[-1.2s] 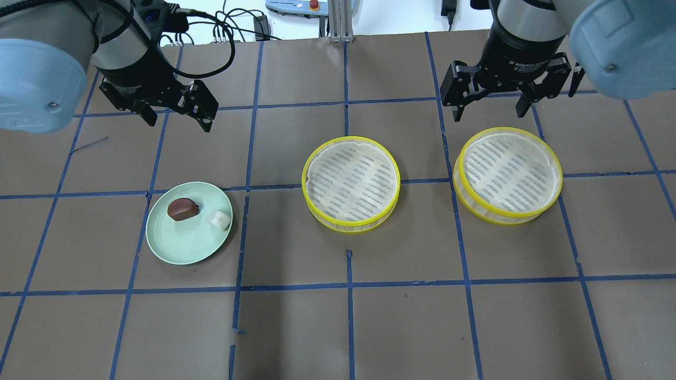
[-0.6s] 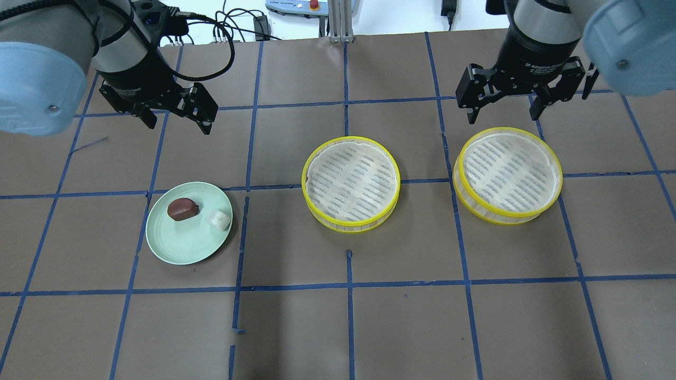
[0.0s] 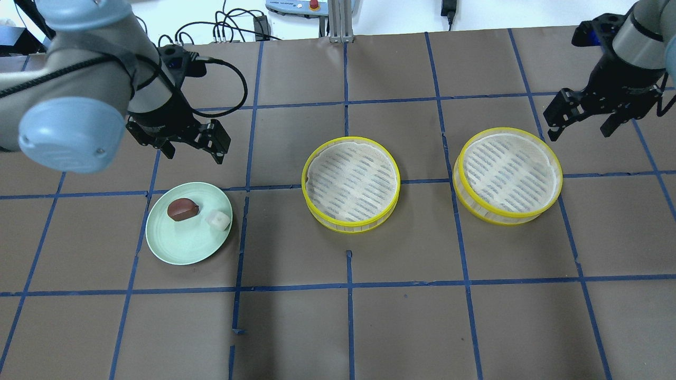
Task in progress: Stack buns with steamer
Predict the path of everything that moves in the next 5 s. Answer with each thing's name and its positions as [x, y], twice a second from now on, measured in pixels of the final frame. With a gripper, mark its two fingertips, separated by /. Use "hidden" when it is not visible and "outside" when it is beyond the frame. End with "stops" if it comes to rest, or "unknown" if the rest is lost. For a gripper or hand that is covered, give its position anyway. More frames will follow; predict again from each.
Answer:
white bun: [220, 220] [220, 220] [220, 220] [222, 212] [241, 185] [317, 179] [340, 189] [354, 195] hidden hidden hidden
yellow-rimmed steamer basket: [507, 175] [507, 175] [507, 175] [508, 173] [516, 162] [528, 136] [480, 136] [429, 141] [373, 154] [345, 163] [348, 169]
robot's left gripper: [174, 155]/[219, 159] [195, 189]/[234, 194] [202, 213]/[237, 218] [215, 211]/[226, 213] [240, 178]/[244, 178] [316, 177]/[320, 176] [317, 176]/[345, 173] [243, 160]/[282, 162] [180, 189]/[216, 193] [172, 207]/[203, 211] [185, 213]/[193, 214]
robot's right gripper: [551, 136]/[601, 133] [551, 155]/[589, 152] [543, 169]/[568, 167] [553, 167]/[556, 167] [563, 155]/[567, 154] [581, 128]/[584, 128] [548, 122]/[552, 122] [472, 133]/[475, 133] [403, 149]/[406, 149] [393, 159]/[396, 158] [397, 163]/[400, 163]

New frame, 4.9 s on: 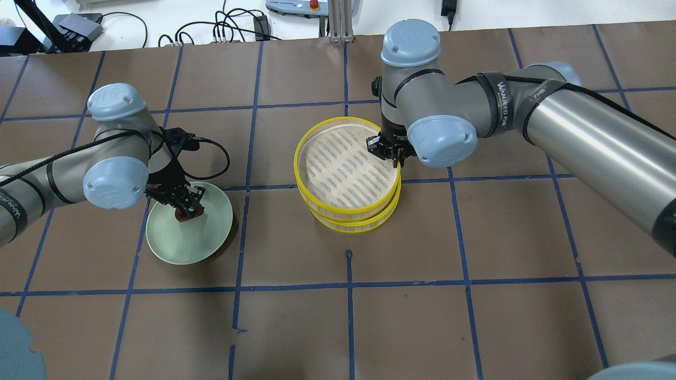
brown bun: [189, 211] [187, 192] [212, 160] [235, 136] [241, 116] [261, 116] [302, 129] [332, 141] [354, 151] [370, 162] [364, 169]
robot's left gripper: [184, 213]/[195, 215] [184, 194]/[184, 194] [206, 164]/[207, 164] [240, 134]/[241, 134] [239, 115]/[240, 115] [257, 116]/[258, 116] [298, 131]/[299, 131] [334, 137]/[343, 134] [301, 124]/[343, 117] [193, 114]/[238, 116] [141, 124]/[192, 127]
robot's right gripper: [396, 164]/[400, 163] [399, 162]/[403, 161] [406, 164]/[410, 164] [401, 167]/[404, 166] [401, 165]/[406, 165] [430, 124]/[469, 127] [474, 96]/[527, 104] [482, 98]/[536, 105] [482, 101]/[537, 108] [484, 101]/[539, 107] [489, 92]/[546, 97]

